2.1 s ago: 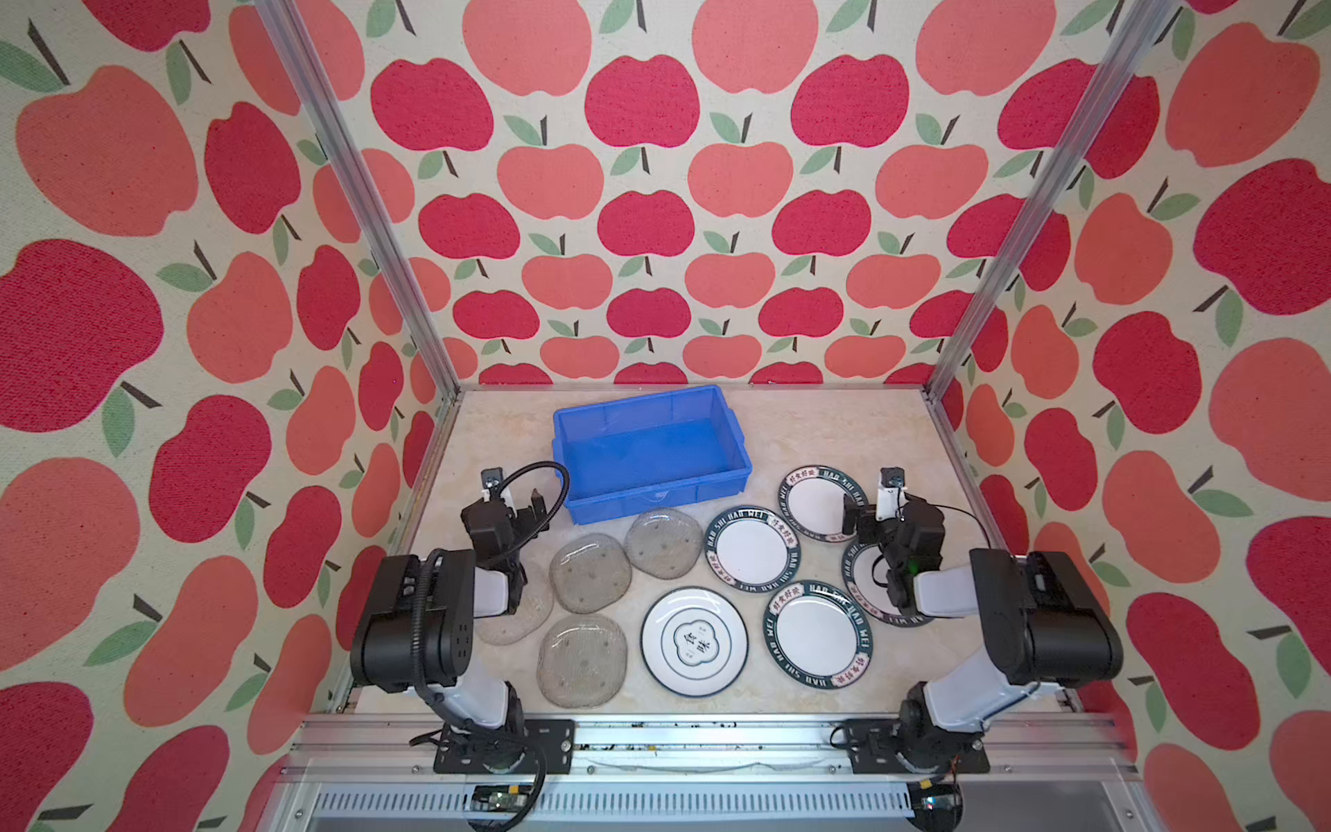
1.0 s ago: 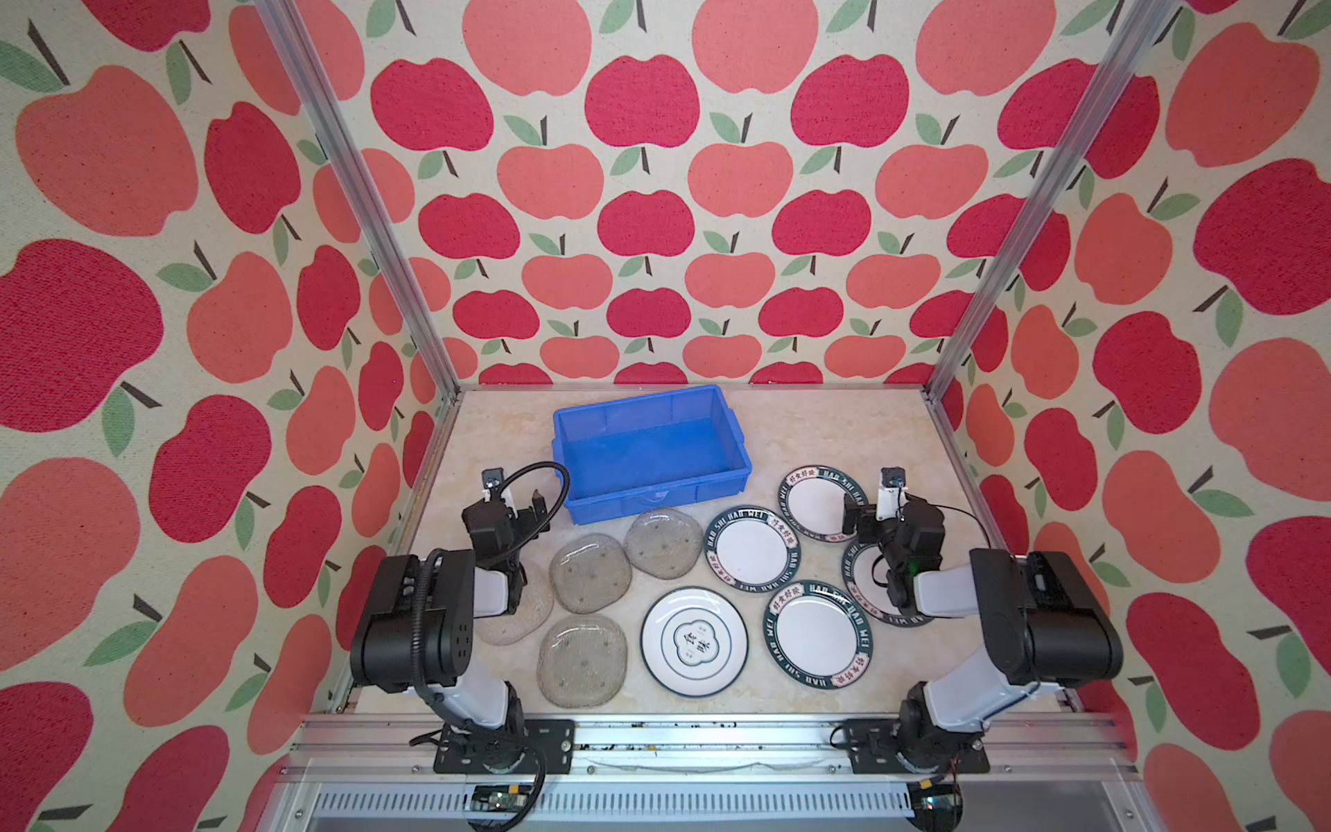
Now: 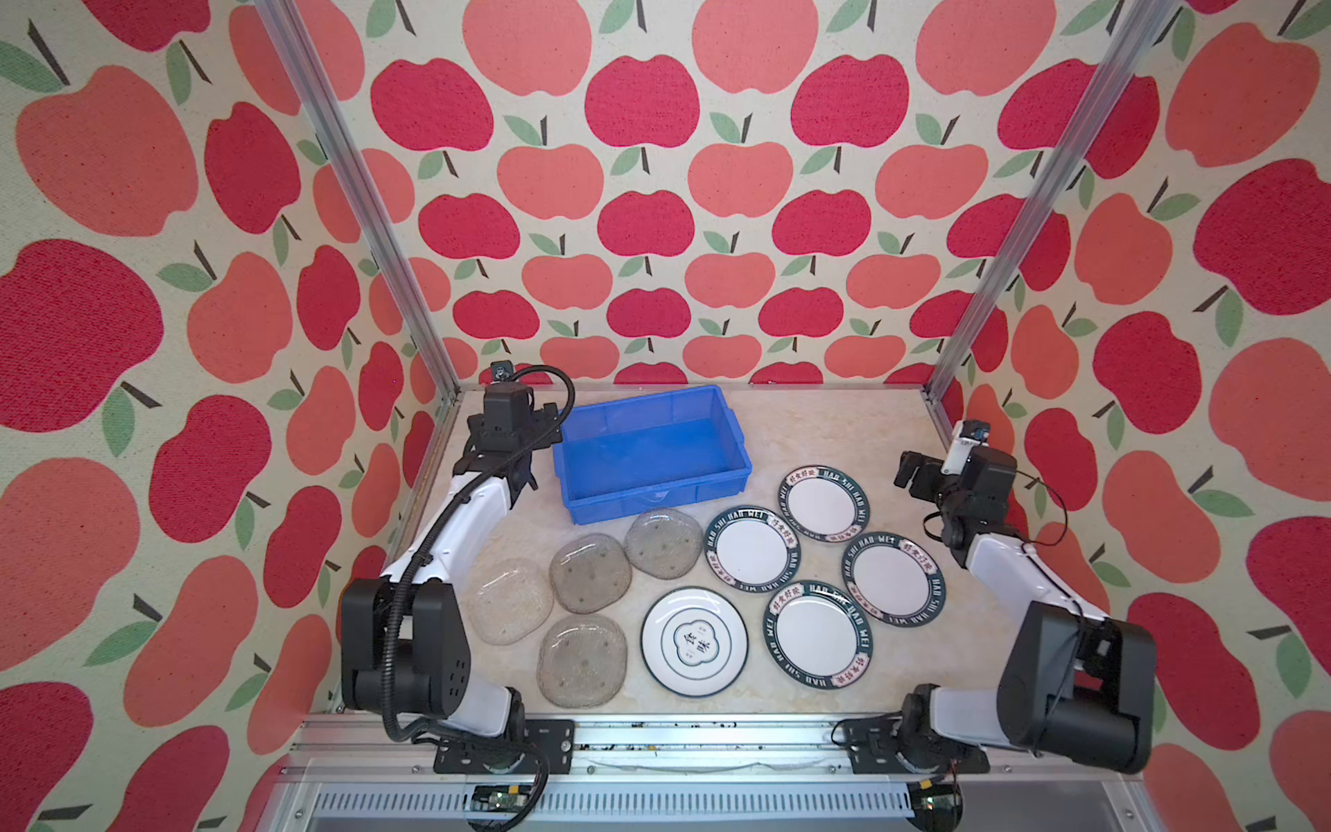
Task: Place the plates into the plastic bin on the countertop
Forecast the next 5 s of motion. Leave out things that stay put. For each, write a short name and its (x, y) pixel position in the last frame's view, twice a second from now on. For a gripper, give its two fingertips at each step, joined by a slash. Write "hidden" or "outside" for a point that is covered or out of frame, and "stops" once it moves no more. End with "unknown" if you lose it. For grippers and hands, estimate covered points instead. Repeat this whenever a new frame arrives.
white plate with green lettered rim: (824, 503) (824, 503) (824, 503) (824, 503) (823, 503) (821, 503) (830, 495) (786, 426) (722, 363) (634, 433) (616, 458)
robot's left gripper: (495, 419)/(548, 411) (639, 385)/(685, 387) (672, 415)/(709, 408) (660, 412)/(693, 400) (652, 412)/(683, 399) (647, 414)/(678, 401) (643, 416)/(674, 401) (630, 414)/(663, 399) (600, 422)/(634, 404) (590, 427)/(624, 408) (593, 435)/(626, 416)
robot's right gripper: (905, 455)/(956, 469) (894, 468)/(924, 485) (882, 482)/(893, 492) (859, 488)/(871, 497) (852, 498)/(860, 505) (857, 501)/(860, 504) (864, 497)/(865, 498) (860, 386)/(862, 387) (754, 353)/(755, 354) (667, 412)/(669, 413) (650, 439)/(651, 439)

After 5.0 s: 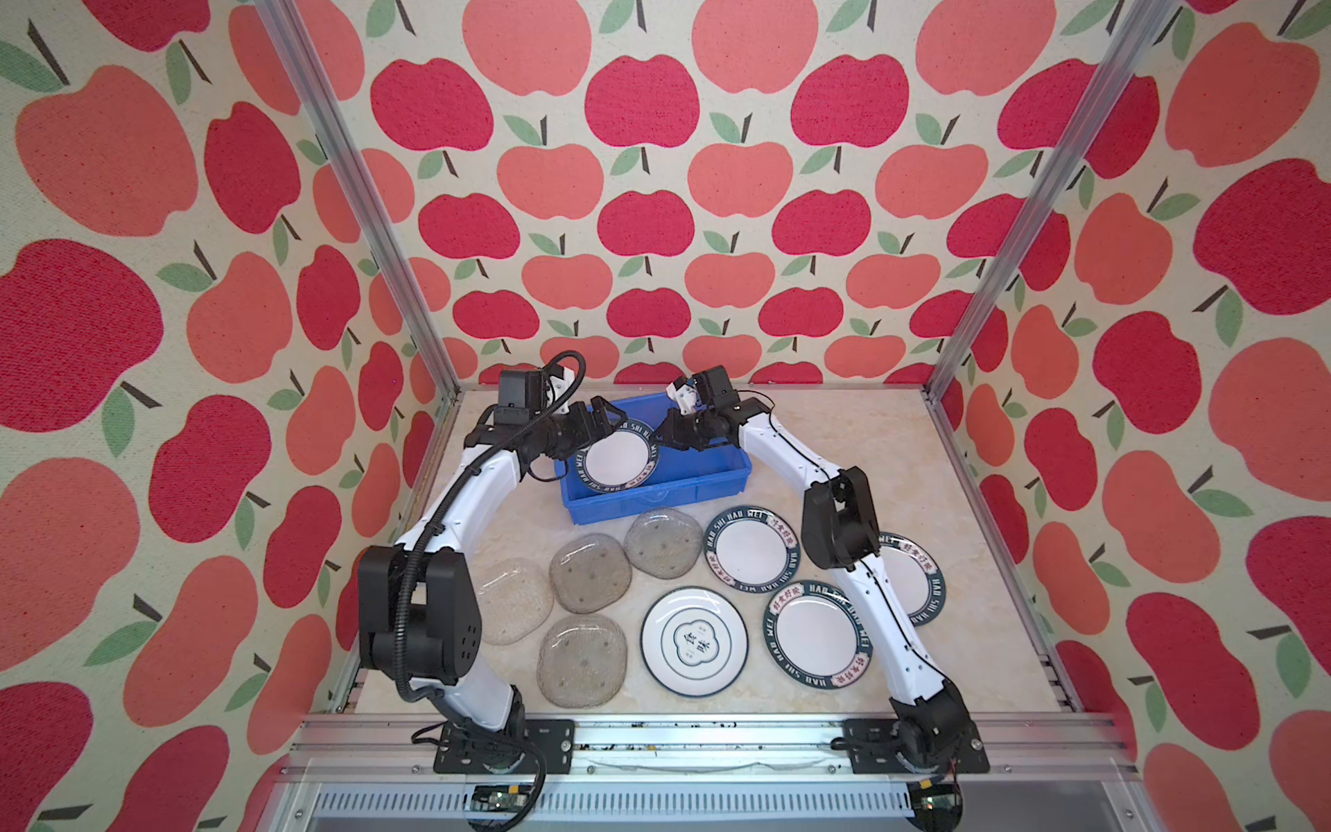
robot's left gripper: (593, 435)/(626, 416) (600, 440)/(632, 422) (602, 440)/(635, 423) (597, 442)/(632, 425) (562, 479)/(604, 461) (540, 561)/(576, 532) (497, 567)/(519, 527) (478, 560)/(500, 520) (473, 546)/(497, 506) (457, 543)/(480, 502) (466, 550)/(489, 509)
robot's right gripper: (650, 439)/(651, 439) (643, 444)/(645, 445) (640, 448)/(655, 452) (661, 419)/(676, 419) (692, 435)/(708, 429) (688, 488)/(702, 482) (619, 497)/(630, 489) (594, 515)/(604, 504) (554, 561)/(563, 548) (533, 585)/(542, 570) (531, 582)/(540, 568)

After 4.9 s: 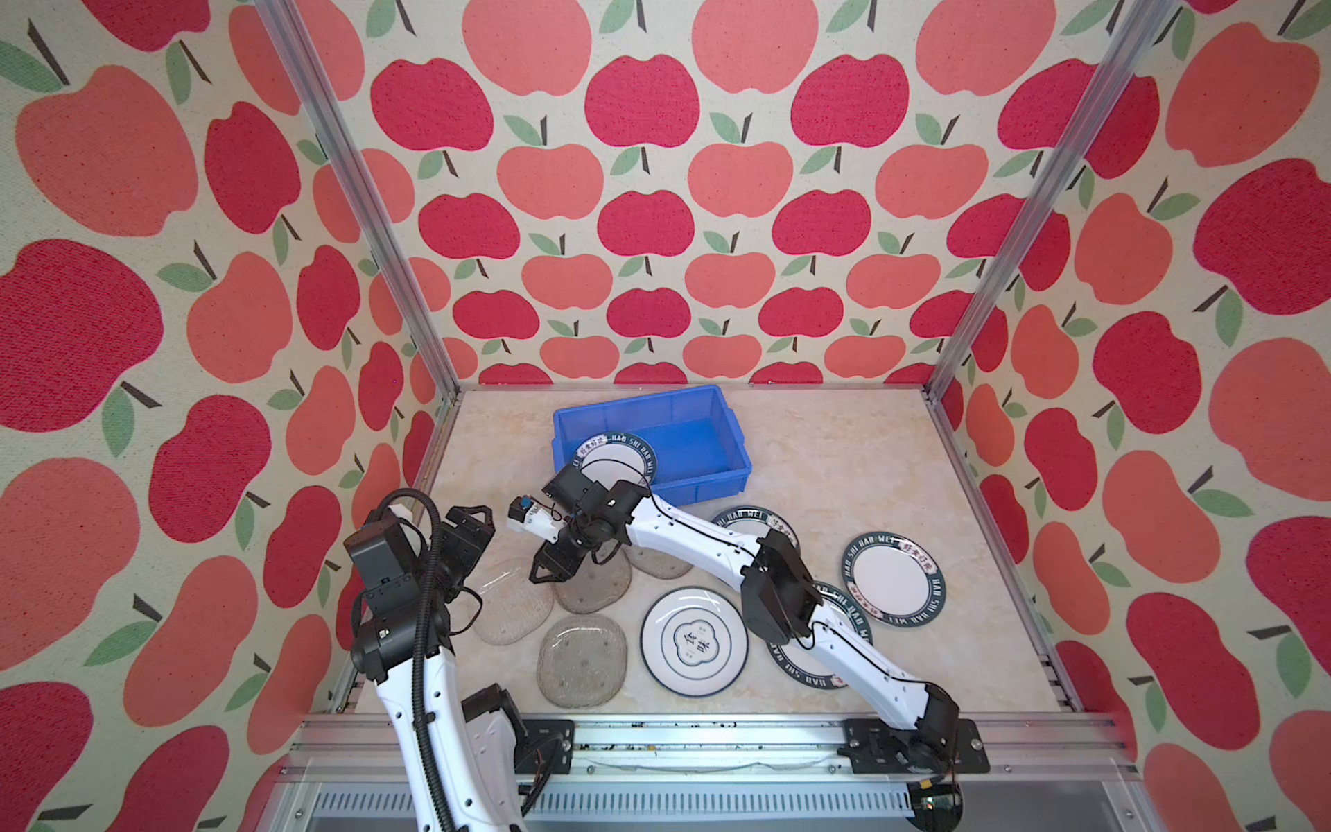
clear plate: (507, 601) (499, 597) (497, 595) (497, 595) (499, 599) (514, 614) (505, 593) (507, 566) (499, 566) (581, 453) (658, 402)
smoky translucent plate: (591, 572) (593, 574) (593, 574) (593, 574) (595, 574) (593, 574) (586, 562) (589, 550) stops
robot's left gripper: (465, 550)/(487, 510) (469, 551)/(492, 511) (470, 552)/(493, 512) (468, 553)/(495, 514) (468, 555)/(496, 516) (468, 555)/(497, 516) (461, 540)/(492, 502) (457, 533)/(488, 494) (457, 530)/(488, 492) (483, 483)/(516, 451) (556, 473)/(588, 448)
robot's right gripper: (532, 581)/(541, 567) (530, 583)/(539, 569) (527, 581)/(536, 568) (527, 580)/(535, 570) (529, 581)/(534, 573) (527, 575)/(528, 574) (521, 550)/(521, 549) (531, 514)/(532, 514) (519, 527)/(520, 526) (579, 428)/(580, 428) (704, 364)/(705, 364)

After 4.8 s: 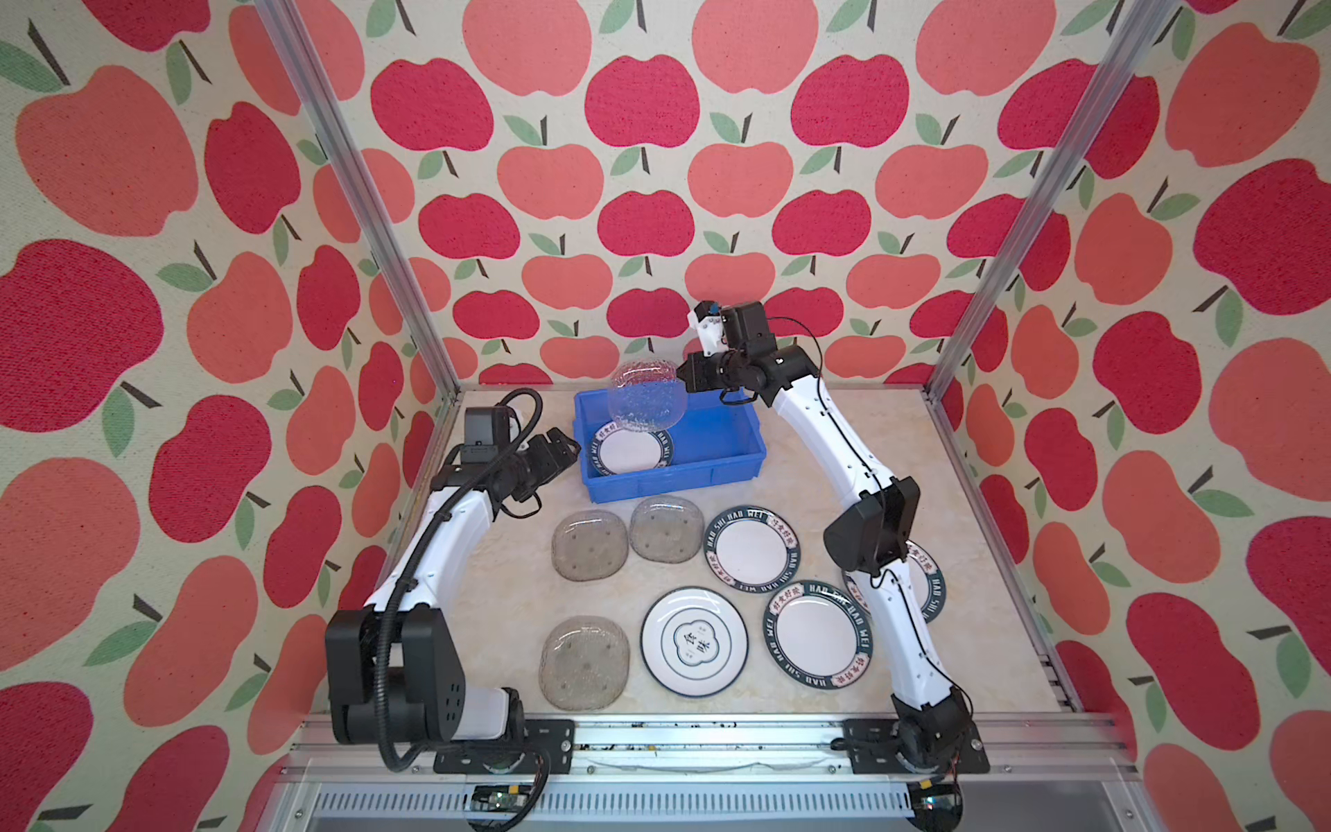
clear plate: (647, 395) (680, 414) (706, 428) (707, 430) stops
robot's left gripper: (545, 473)/(578, 447) (562, 459)/(594, 437) (572, 460)/(605, 442) (574, 474)/(605, 459) (571, 479)/(602, 465) (569, 476)/(601, 461) (570, 487)/(599, 473) (565, 496)/(594, 481) (520, 489)/(556, 465) (538, 552)/(564, 529) (548, 566)/(566, 548)
robot's right gripper: (677, 372)/(678, 372) (724, 382)/(725, 382) (728, 397)/(729, 397) (729, 402)/(730, 401) (723, 412)/(724, 412) (723, 405)/(734, 398) (726, 378)/(744, 368) (723, 399)/(741, 389) (729, 404)/(748, 395) (718, 437)/(733, 431) (702, 454)/(715, 449)

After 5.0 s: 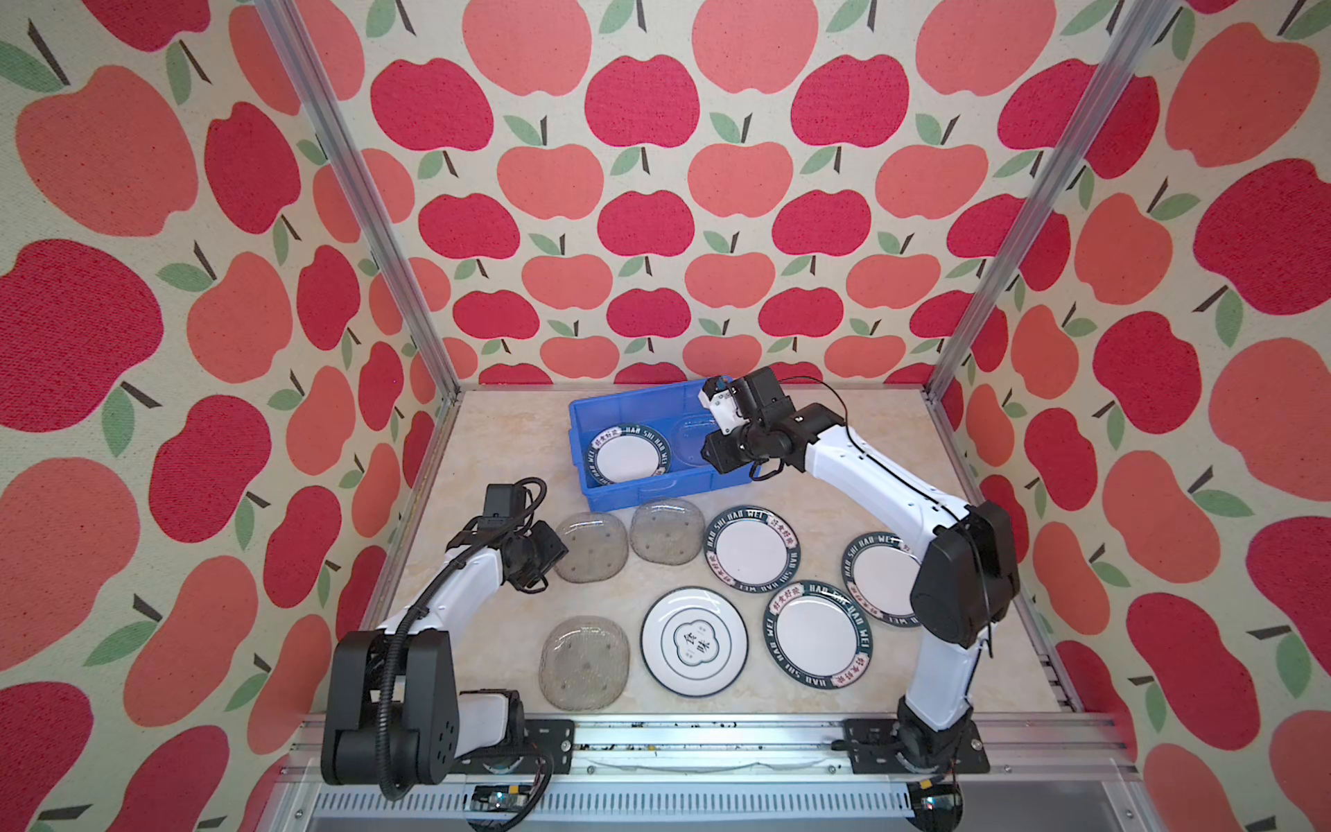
smoky translucent plate: (591, 547) (591, 547) (591, 547) (589, 547) (582, 545) (579, 519) (634, 420) (688, 417) (699, 429) (702, 437) (703, 439)
robot's left gripper: (547, 566)/(565, 548) (546, 571)/(560, 556) (548, 562)/(557, 552) (552, 562)/(557, 555) (550, 557)/(553, 554) (536, 544)/(537, 543) (600, 410)/(602, 409) (666, 418)/(667, 418) (669, 424)/(670, 423) (669, 436)/(683, 429) (644, 417)/(685, 403)
robot's right gripper: (702, 454)/(715, 449) (703, 455)/(715, 450) (702, 457)/(714, 452) (702, 458)/(713, 453) (699, 459)/(709, 454) (694, 445)/(704, 441) (734, 401)/(743, 399) (759, 391)/(775, 390) stops

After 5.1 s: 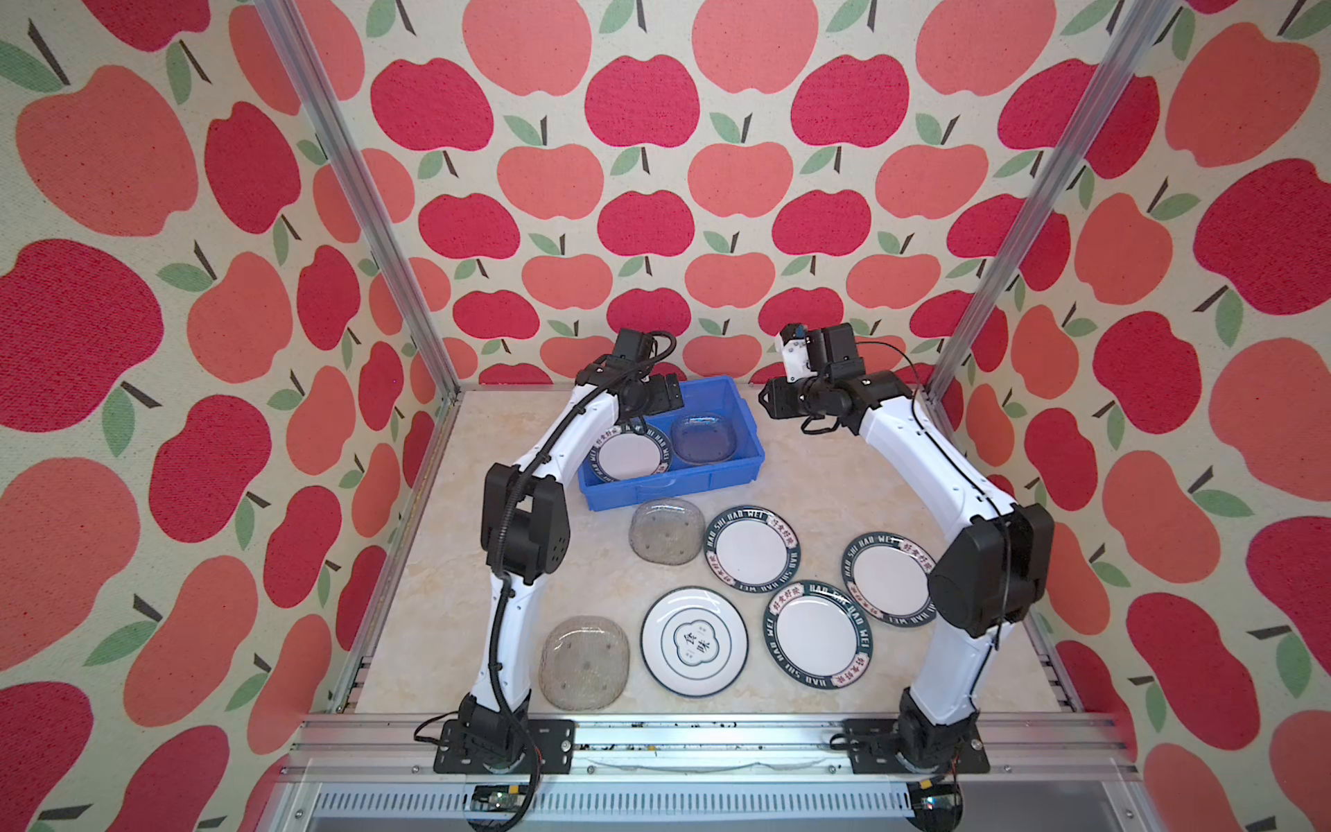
smoky translucent plate: (584, 664) (584, 664) (584, 664) (584, 664) (584, 664) (586, 662) (581, 588) (631, 509) (627, 517) (622, 524) (626, 511)
robot's left gripper: (636, 409)/(679, 397) (576, 489)/(626, 475) (510, 522)/(548, 489) (504, 543)/(542, 508) (504, 550)/(540, 514) (506, 555)/(541, 519) (520, 537)/(552, 505) (560, 521)/(582, 505) (578, 496)/(590, 489) (589, 499)/(595, 495) (591, 498)/(592, 497)
robot's right gripper: (759, 398)/(776, 396) (683, 466)/(695, 460) (614, 617)/(622, 606) (615, 641)/(626, 630) (613, 637)/(622, 628) (616, 632)/(617, 631) (610, 566)/(611, 566) (668, 486)/(669, 486) (664, 497)/(665, 496) (657, 502)/(658, 502) (645, 498)/(666, 491)

